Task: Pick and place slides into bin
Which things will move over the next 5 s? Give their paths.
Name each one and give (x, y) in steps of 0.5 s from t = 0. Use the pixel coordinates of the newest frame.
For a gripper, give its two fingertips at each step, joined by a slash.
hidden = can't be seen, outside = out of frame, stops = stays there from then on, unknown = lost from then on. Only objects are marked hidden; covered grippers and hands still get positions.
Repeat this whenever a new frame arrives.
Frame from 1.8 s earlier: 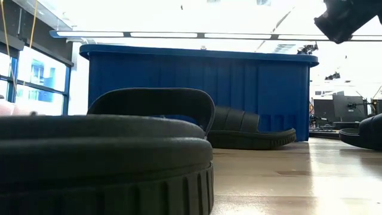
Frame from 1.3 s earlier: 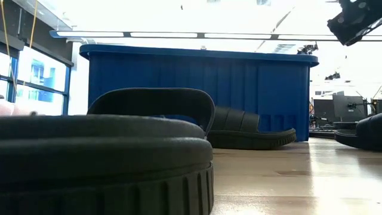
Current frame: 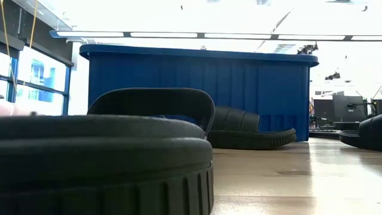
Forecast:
right gripper: outside outside (162, 80)/(158, 79) (165, 93)/(160, 92) (170, 104)/(159, 103) (169, 92)/(155, 91) outside outside outside outside outside

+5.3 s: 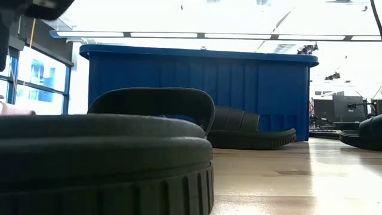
pink slide sandal: (10, 117) (10, 117) (8, 118) hidden hidden hidden (204, 1) (206, 2) (207, 6) (228, 14) (199, 37)

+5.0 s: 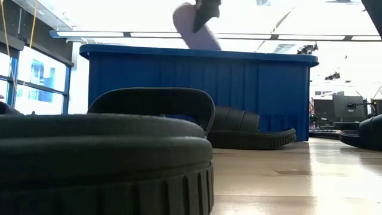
pink slide sandal: (199, 37) (184, 63) hidden hidden hidden hidden hidden hidden hidden hidden hidden
black slide sandal: (6, 117) (6, 117) (6, 117) (6, 117) (6, 117) (6, 117) (6, 117) (6, 117) (6, 116) (29, 37) hidden
right gripper: (195, 33)/(193, 30) (184, 70)/(180, 68) (192, 74)/(184, 71) (200, 77)/(189, 74) (206, 80)/(192, 76) outside outside outside outside outside outside

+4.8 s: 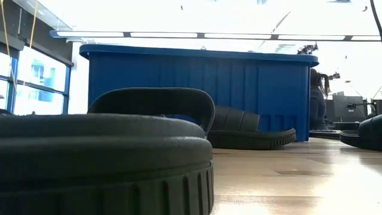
left gripper: outside outside outside (207, 91)/(203, 90) (212, 105)/(201, 104) (218, 92)/(203, 91) (219, 45)/(207, 42) outside outside outside outside
right gripper: outside outside outside outside outside outside outside outside (225, 72)/(195, 73) (223, 100)/(193, 98) (229, 116)/(199, 110)

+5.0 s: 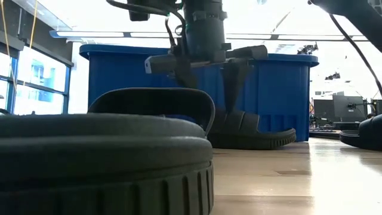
right gripper: (229, 116)/(199, 110) (199, 80)/(165, 63) (222, 45)/(200, 34) outside outside outside outside outside outside outside outside

